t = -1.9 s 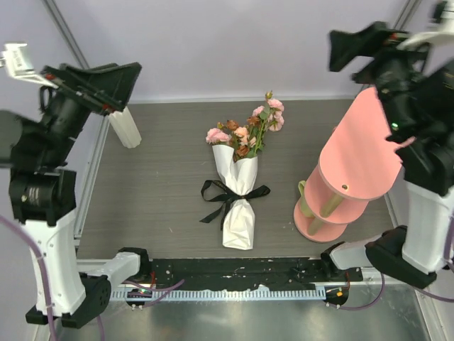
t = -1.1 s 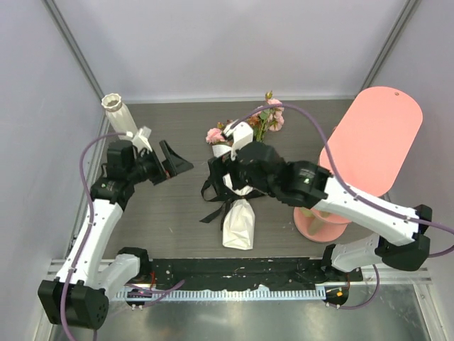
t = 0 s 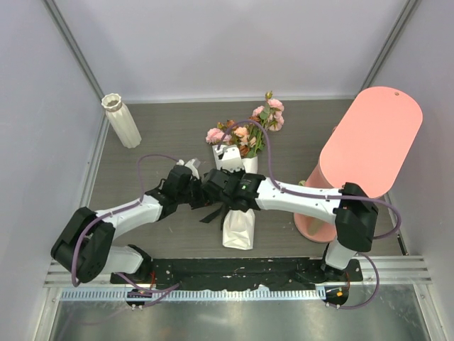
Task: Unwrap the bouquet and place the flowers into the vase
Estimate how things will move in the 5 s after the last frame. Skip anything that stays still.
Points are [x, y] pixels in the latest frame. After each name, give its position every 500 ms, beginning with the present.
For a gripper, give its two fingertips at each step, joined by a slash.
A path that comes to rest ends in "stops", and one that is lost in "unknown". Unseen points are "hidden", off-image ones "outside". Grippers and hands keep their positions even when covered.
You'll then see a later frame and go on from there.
black ribbon: [231, 198] [232, 198] [232, 197] [223, 195] stops
white wrapping paper: [237, 195] [240, 195] [239, 194] [228, 192] [226, 192] [226, 192] [227, 193] stops
robot's left gripper: [211, 203]/[225, 198] [212, 202]/[223, 199] [209, 201]/[221, 197] [204, 200]/[217, 196] [211, 212]/[220, 207] [211, 206]/[223, 201] [178, 199]/[190, 194] [150, 202]/[166, 191] [146, 208]/[162, 197] [148, 209]/[163, 198] [153, 206]/[169, 195]
robot's right gripper: [237, 181]/[243, 180] [248, 180]/[250, 180] [245, 179]/[247, 178] [227, 175]/[229, 174] [211, 170]/[214, 168] [208, 163]/[213, 161] [210, 196]/[224, 184] [205, 218]/[209, 199] [207, 221]/[203, 203] [204, 217]/[202, 210] [198, 206]/[198, 206]

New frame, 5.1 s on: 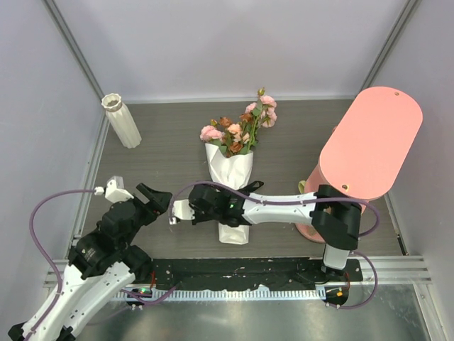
black ribbon: [224, 195] [221, 195] [220, 193] [223, 187] [219, 199] [221, 193] [222, 189] [224, 187] [224, 177] [217, 173] [215, 177]
robot's left gripper: [154, 204]/[170, 193] [181, 189]/[192, 179] [221, 194]/[224, 190] [218, 194]/[221, 190] [199, 174]/[209, 169] [203, 209]/[210, 206] [210, 206]/[221, 204] [215, 201]/[218, 201] [207, 190]/[207, 190] [155, 172]/[156, 172] [121, 169]/[122, 169]
robot's right gripper: [199, 206]/[199, 206] [205, 187]/[205, 187] [204, 166]/[204, 166] [251, 128]/[251, 128] [256, 158]/[256, 158] [258, 121]/[258, 121] [253, 129]/[253, 129] [253, 138]/[253, 138] [265, 132]/[265, 132] [283, 101]/[283, 101] [309, 92]/[309, 92]

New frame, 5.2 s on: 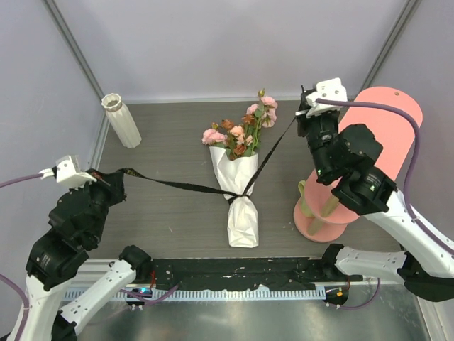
black ribbon: [215, 178] [211, 196] [204, 203] stops
robot's left gripper: [122, 171]/[122, 170] [130, 183]/[141, 178] [165, 181]/[185, 176] [224, 185]/[226, 183] [232, 183]/[233, 183] [237, 187]/[239, 187] [236, 199]/[239, 200] [234, 199]/[242, 202] [233, 196]/[241, 199] [236, 195]/[239, 196] [238, 188]/[239, 188]
robot's right gripper: [303, 94]/[303, 94] [269, 142]/[269, 142] [252, 173]/[262, 168] [243, 192]/[243, 192] [244, 205]/[244, 205] [244, 202]/[244, 202] [246, 205]/[246, 205] stops

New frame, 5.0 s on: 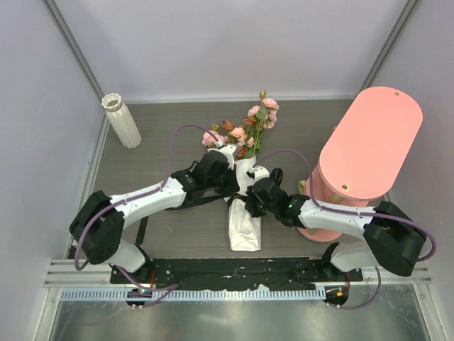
black ribbon: [204, 202] [204, 202] [204, 202] [204, 202] [204, 200] [210, 195] [200, 159] [127, 134] [129, 136] [84, 164] [134, 202]
robot's left gripper: [238, 188]/[239, 188] [233, 192]/[242, 195] [234, 198]/[239, 200] [234, 191]/[235, 192] [232, 189]/[233, 189] [218, 165]/[219, 165] [168, 108]/[169, 108] [60, 62]/[60, 62] [50, 28]/[51, 28] [16, 66]/[17, 65] [141, 164]/[142, 164]

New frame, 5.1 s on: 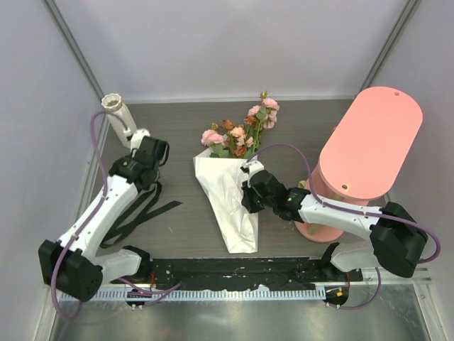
black ribbon: [140, 206] [138, 204] [136, 201] [116, 195] stops
white wrapping paper: [231, 197] [231, 197] [231, 197] [231, 197] [233, 197] [234, 198] [239, 199] [243, 200] stops
robot's left gripper: [142, 175]/[142, 175] [161, 214]/[161, 214] [152, 200]/[152, 199] [120, 198]/[120, 197] [123, 206]/[122, 186] [134, 199]/[140, 175] [175, 185]/[189, 173] [216, 200]/[230, 195] [211, 208]/[222, 203] [209, 209]/[220, 205] [203, 200]/[218, 194]
robot's right gripper: [243, 203]/[243, 203] [244, 206]/[244, 206] [245, 205]/[245, 205] [245, 206]/[246, 205] [235, 201]/[249, 194] [237, 194]/[246, 189] [255, 187]/[272, 177] [239, 158]/[243, 156] [250, 178]/[251, 178] [266, 184]/[267, 183] [249, 192]/[250, 192]

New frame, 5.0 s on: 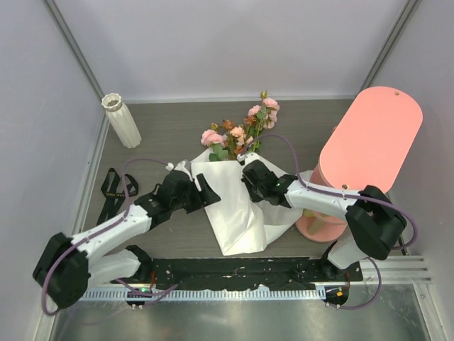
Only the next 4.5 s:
white wrapping paper: [247, 200] [234, 203] [221, 209] [221, 209] [220, 209] [220, 205] [221, 201] stops
short pink flower stem: [216, 151] [216, 151] [216, 151] [216, 151] [216, 151] [210, 152] [203, 152] [198, 152] stops
orange and peach flower stem: [237, 145] [237, 145] [237, 145] [237, 145] [237, 145] [230, 143] [223, 142] [218, 141] stops
tall pink flower stem: [260, 127] [260, 127] [260, 127] [260, 127] [260, 127] [253, 125] [246, 123] [241, 122] stops
pink tiered shelf: [357, 163] [357, 163] [357, 163] [358, 163] [361, 161] [360, 157] [358, 153] stops
robot's left gripper: [205, 203]/[219, 197] [156, 172]/[173, 165] [156, 176]/[178, 167] [191, 205]/[208, 200] [196, 199]/[212, 193] [201, 188]/[213, 179] [203, 170]/[214, 160] [194, 187]/[209, 178] [224, 208]/[239, 204] [251, 232]/[268, 233]
robot's right gripper: [252, 193]/[253, 192] [189, 207]/[191, 205] [211, 190]/[220, 185] [250, 192]/[262, 188] [252, 193]/[263, 190] [244, 183]/[256, 179] [237, 169]/[248, 165] [239, 173]/[252, 167] [253, 196]/[265, 189] [255, 190]/[267, 184]

